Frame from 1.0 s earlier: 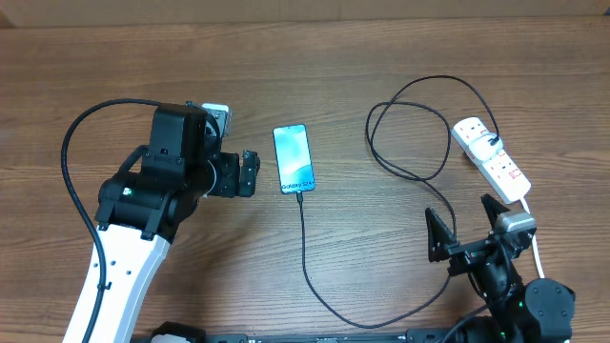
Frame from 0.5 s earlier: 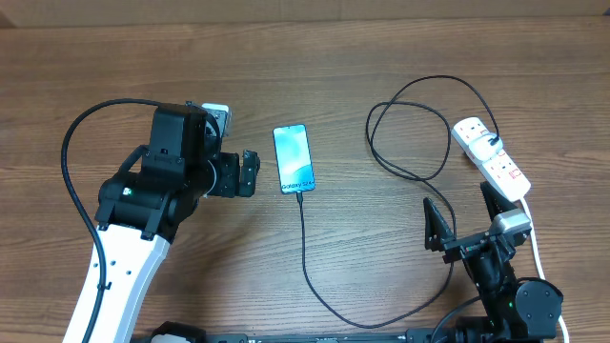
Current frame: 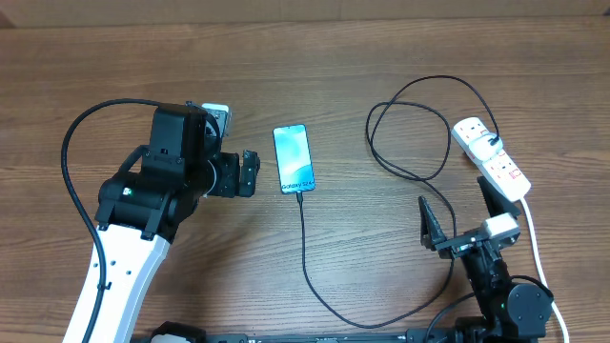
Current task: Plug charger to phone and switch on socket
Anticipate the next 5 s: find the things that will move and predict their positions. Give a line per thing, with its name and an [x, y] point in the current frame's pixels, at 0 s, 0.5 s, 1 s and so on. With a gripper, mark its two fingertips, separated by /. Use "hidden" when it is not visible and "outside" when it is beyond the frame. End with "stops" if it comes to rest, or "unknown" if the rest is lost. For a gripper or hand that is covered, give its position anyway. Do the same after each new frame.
robot's left gripper: [201, 159]/[253, 164] [201, 159]/[253, 164] [201, 159]/[253, 164] [201, 159]/[253, 164] [201, 159]/[253, 164] [201, 159]/[253, 164] [201, 159]/[253, 164] [189, 164]/[241, 166] [183, 183]/[233, 185] [181, 199]/[232, 208] [181, 192]/[233, 205]

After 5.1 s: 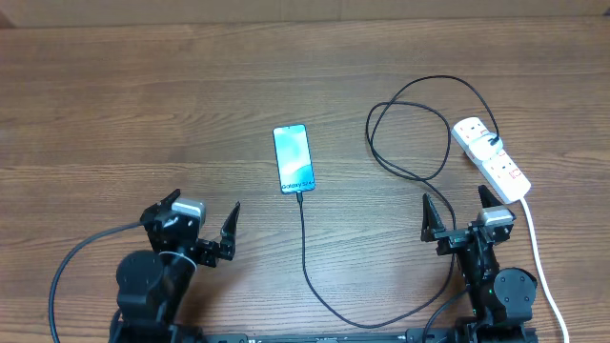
robot's left gripper: [181, 193]/[233, 206] [176, 197]/[229, 208] [168, 193]/[223, 202] [167, 198]/[219, 202] [163, 201]/[215, 202] [157, 203]/[209, 201] stops

